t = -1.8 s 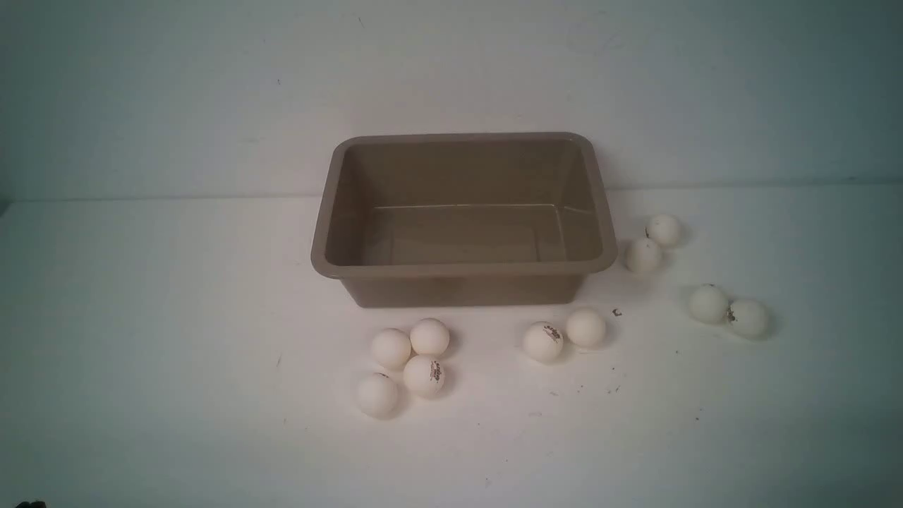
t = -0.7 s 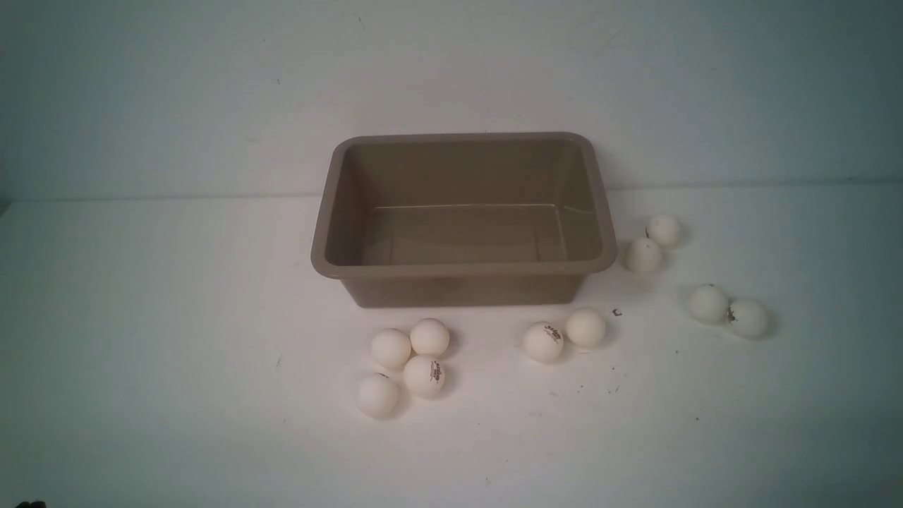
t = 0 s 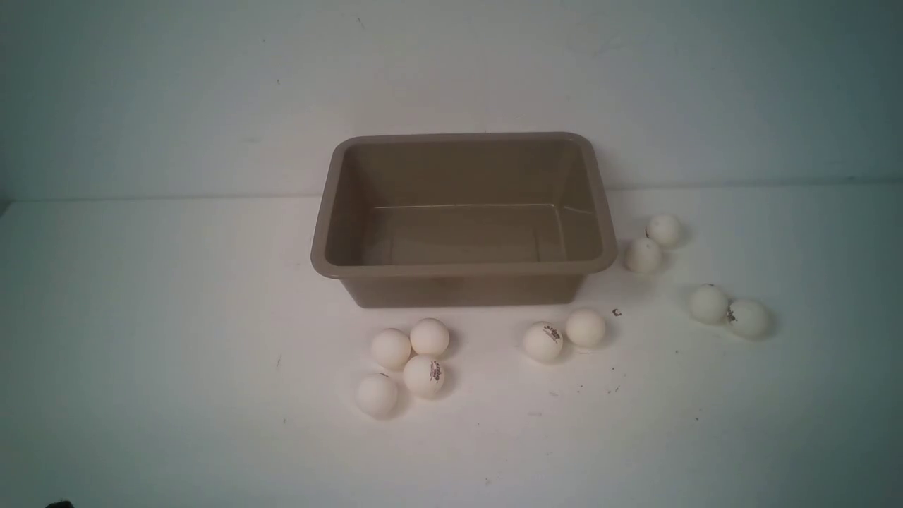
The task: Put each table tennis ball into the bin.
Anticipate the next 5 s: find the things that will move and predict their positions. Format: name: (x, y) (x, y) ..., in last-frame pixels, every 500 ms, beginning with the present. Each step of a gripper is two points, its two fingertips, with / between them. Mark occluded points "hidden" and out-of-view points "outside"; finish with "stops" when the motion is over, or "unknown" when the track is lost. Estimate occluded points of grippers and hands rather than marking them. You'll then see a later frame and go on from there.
white table tennis ball: (748, 317) (748, 317) (748, 317) (748, 317) (748, 317) (748, 317) (748, 317) (748, 317) (748, 317) (757, 315) (700, 284)
robot's left gripper: outside (124, 499)/(124, 499) (98, 464)/(98, 464) (79, 441)/(79, 441) (173, 274)/(173, 274) (219, 331)/(219, 331) (254, 352)/(254, 352) stops
robot's right gripper: outside outside outside outside outside (778, 205)/(778, 205) (784, 225)/(796, 219) (728, 284)/(785, 260) (720, 324)/(768, 298) (729, 338)/(758, 321) (708, 172)/(743, 160)

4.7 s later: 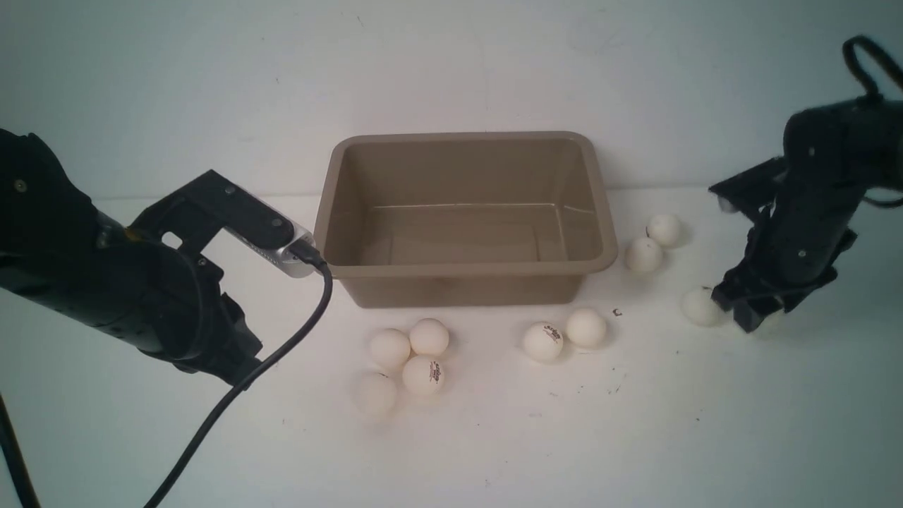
white table tennis ball: (763, 313) (657, 264) (552, 215) (527, 228) (525, 245) (524, 253) (501, 265) (473, 272) (459, 273) (438, 274) (415, 275)
white table tennis ball: (703, 306) (704, 306) (705, 306) (710, 307) (718, 309) (727, 312) (735, 314) (743, 315) (744, 315) (744, 315) (752, 316)
robot's right gripper: (741, 327)/(771, 311) (566, 126)/(599, 113) (516, 228)/(544, 211) (501, 246)/(530, 232) (505, 239)/(535, 225) (505, 257)/(535, 243) (537, 183)/(574, 164) (714, 165)/(759, 151) (718, 278)/(758, 262) (717, 308)/(755, 292) (728, 322)/(760, 310)

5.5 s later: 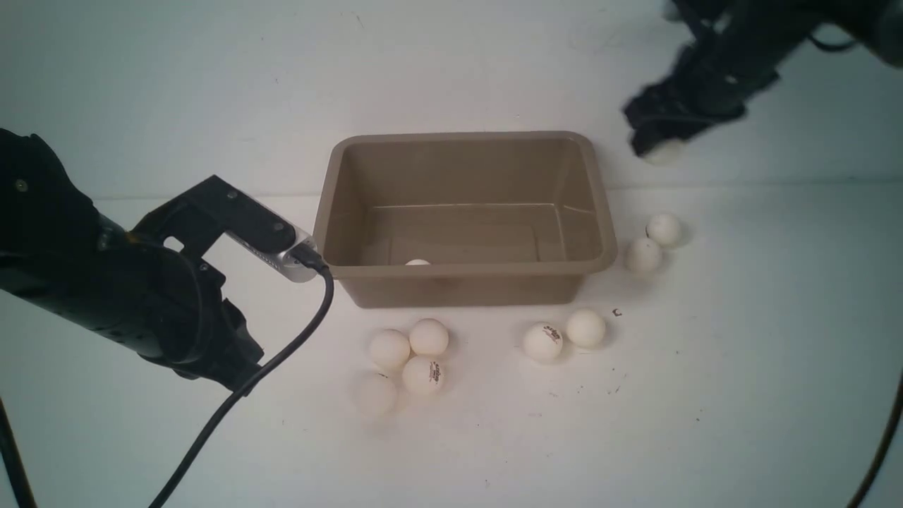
white table tennis ball: (418, 275) (435, 274) stops
white table tennis ball: (662, 147) (536, 233) (508, 275) (482, 273) (478, 273) (486, 273) (500, 272) hidden hidden hidden hidden
white table tennis ball: (665, 230) (665, 230) (665, 230) (665, 230) (665, 220) (667, 196) hidden hidden hidden (375, 222) (379, 243)
robot's right gripper: (627, 148)/(659, 138) (515, 242)/(540, 218) (582, 137)/(626, 110) (662, 174)/(706, 166) (645, 233)/(685, 226) (645, 238)/(674, 232) (573, 105)/(603, 94) (473, 245)/(500, 223) (624, 68)/(670, 45) (661, 221)/(702, 206) (631, 248)/(670, 238)

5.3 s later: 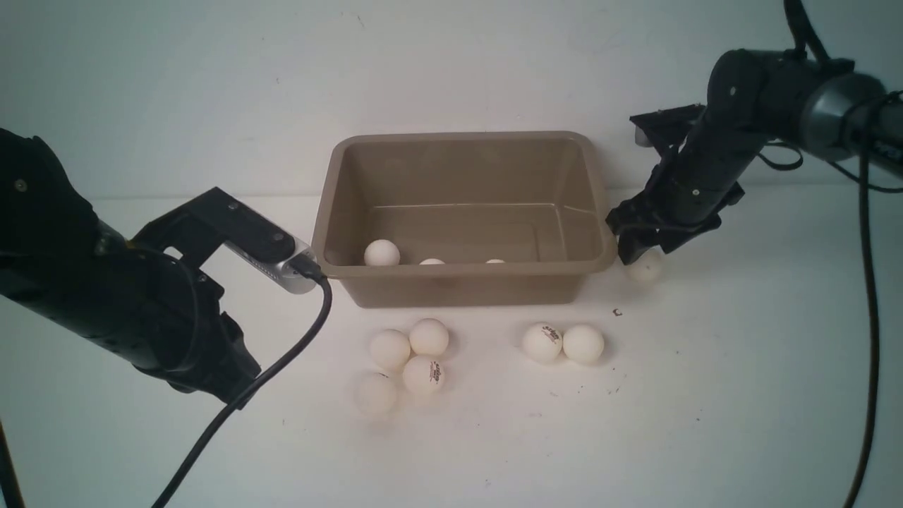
white table tennis ball: (495, 275) (496, 275) (497, 274) (498, 274) hidden hidden hidden (490, 272) (477, 273) (477, 274) (491, 274)
white table tennis ball: (643, 265) (585, 242) (526, 220) (475, 206) (435, 205) (394, 204) (378, 203) stops
white table tennis ball: (583, 344) (583, 344) (583, 344) (583, 344) (583, 344) (583, 344) (583, 344) (583, 344) (579, 349) (592, 369) hidden
white table tennis ball: (543, 341) (543, 341) (543, 341) (543, 341) (543, 341) (543, 341) (543, 341) (543, 341) (536, 336) (525, 321) (519, 316)
robot's right gripper: (623, 259)/(655, 250) (643, 255)/(671, 245) (527, 144)/(555, 130) (466, 210)/(495, 188) (537, 36)/(580, 2) (633, 272)/(672, 239) (598, 339)/(633, 309) (575, 340)/(609, 311) (568, 352)/(594, 330) (574, 362)/(599, 340) (529, 209)/(559, 183)

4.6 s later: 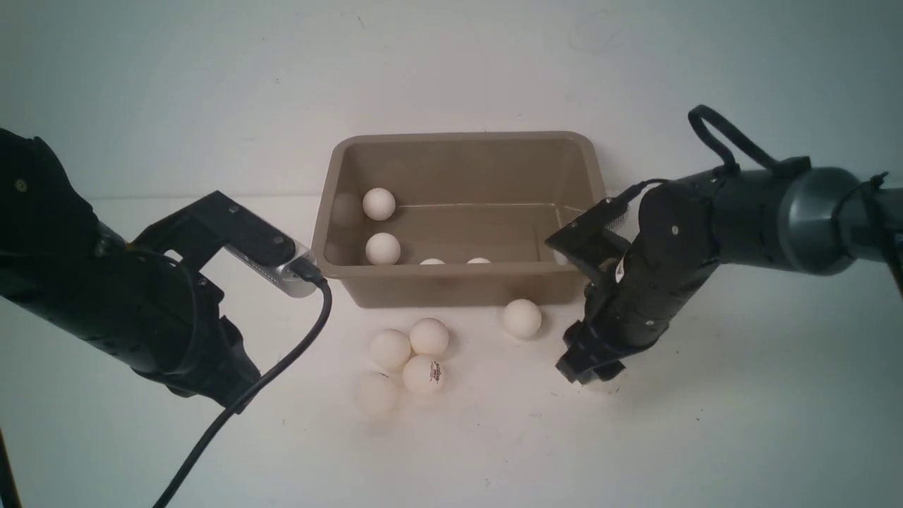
white table tennis ball: (478, 274) (494, 274) (498, 273) (494, 272) (490, 272) (490, 272) (490, 272) (490, 272) (490, 272) (490, 272) (525, 276)
white table tennis ball: (382, 247) (382, 247) (382, 247) (382, 247) (382, 247) (382, 247) (382, 247) (382, 247) (382, 247) (382, 247) (374, 265)
white table tennis ball: (595, 374) hidden (487, 240) (484, 227) (478, 214) (478, 226) (480, 235) (479, 240) (476, 240) stops
white table tennis ball: (522, 317) (518, 316) (520, 318) (522, 320) (525, 322) (528, 325) (531, 328) (536, 329) (542, 330) stops
white table tennis ball: (377, 394) (377, 394) (377, 394) (377, 394) (377, 394) (377, 394) (377, 394) hidden hidden (411, 247) (390, 231)
robot's left gripper: (251, 382)/(251, 382) (252, 378)/(252, 378) (284, 378)/(291, 384) (316, 360)/(345, 380) (358, 349)/(386, 378) (362, 370)/(390, 398) (368, 386)/(396, 411) (377, 400)/(400, 419) (341, 259)/(369, 280) (402, 191)/(425, 212) (392, 169)/(430, 199)
robot's right gripper: (579, 370)/(604, 348) (517, 177)/(548, 152) (476, 200)/(505, 175) (533, 58)/(577, 27) outside outside outside outside outside outside outside

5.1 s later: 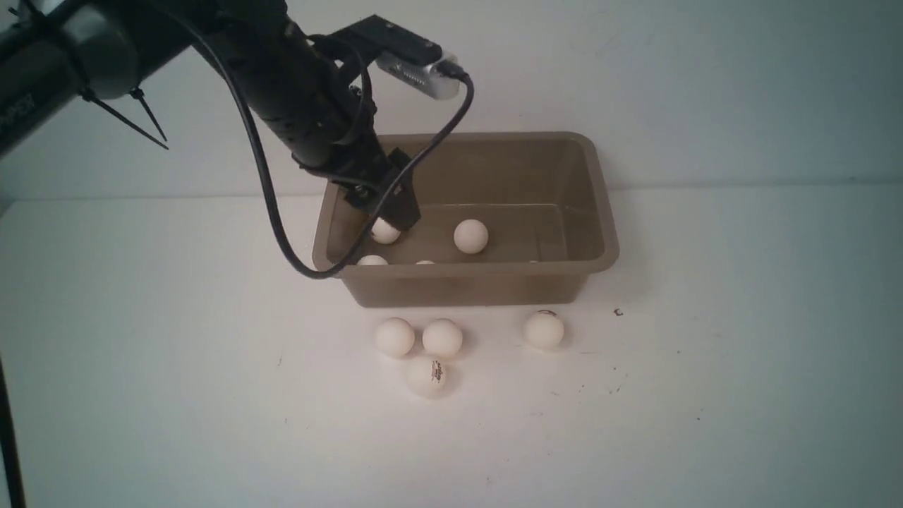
white table tennis ball: (425, 275) hidden hidden hidden hidden hidden hidden hidden (426, 267) (429, 258) (440, 250)
white table tennis ball: (533, 277) hidden hidden hidden hidden (505, 272) stops
white table tennis ball: (372, 270) hidden hidden hidden hidden hidden hidden hidden (382, 248) stops
white table tennis ball: (471, 236) (468, 236) (468, 236) (468, 236) hidden (468, 236) (473, 235) (481, 233) (489, 231) (523, 222) (550, 220)
white table tennis ball: (423, 375) (423, 375) (423, 375) (423, 375) (423, 377) (419, 384) (417, 356) (416, 304) (415, 252) (404, 225) (412, 233)
robot's left gripper: (373, 197)/(411, 224) (404, 339)/(441, 363) (400, 334)/(442, 357) (404, 353)/(446, 373) (413, 360)/(455, 378) (417, 371)/(451, 386) (403, 389)/(433, 407) (422, 161)/(453, 179) (416, 207)/(450, 237) (335, 195)/(372, 219) (341, 322)/(379, 339)

